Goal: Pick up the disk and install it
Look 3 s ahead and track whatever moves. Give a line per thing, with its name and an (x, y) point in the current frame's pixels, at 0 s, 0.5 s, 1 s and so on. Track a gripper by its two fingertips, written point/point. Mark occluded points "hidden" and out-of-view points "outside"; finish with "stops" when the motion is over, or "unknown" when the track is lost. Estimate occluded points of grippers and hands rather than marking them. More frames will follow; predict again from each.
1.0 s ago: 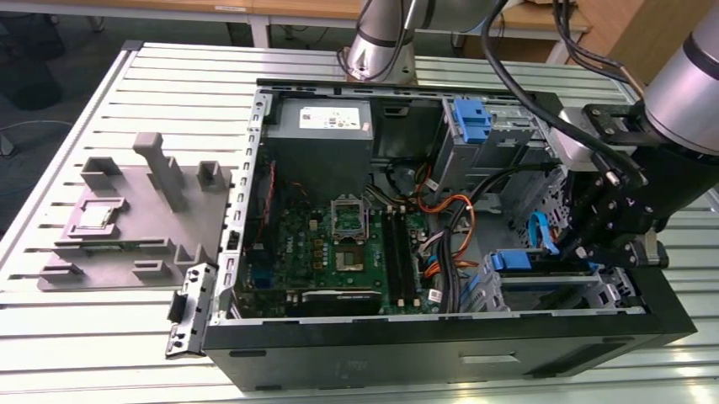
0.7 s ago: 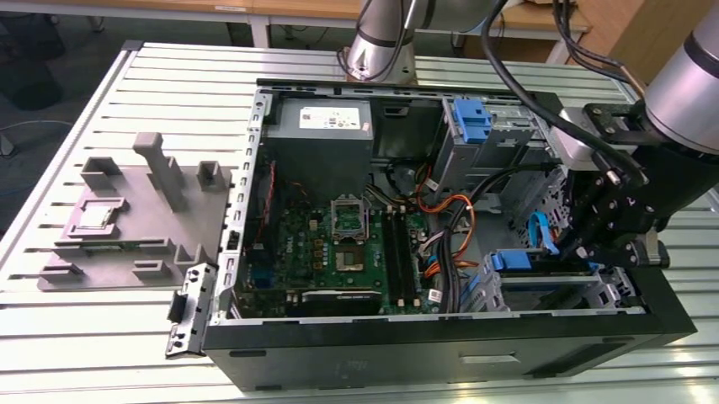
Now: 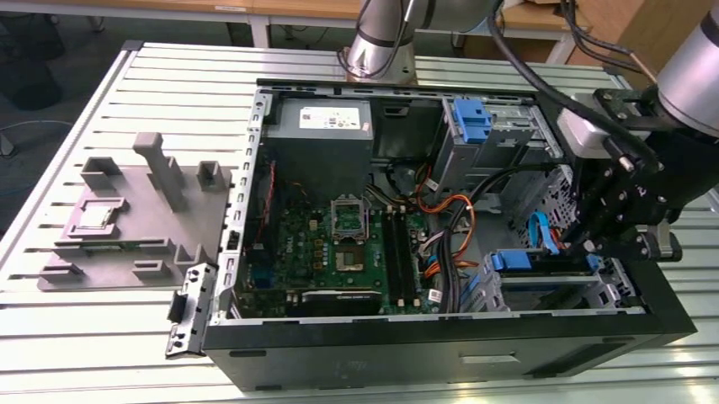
gripper: (569, 241)/(574, 252) (576, 234)/(581, 246) (577, 233)/(582, 245) (573, 233)/(578, 245) (562, 234)/(567, 246) stops

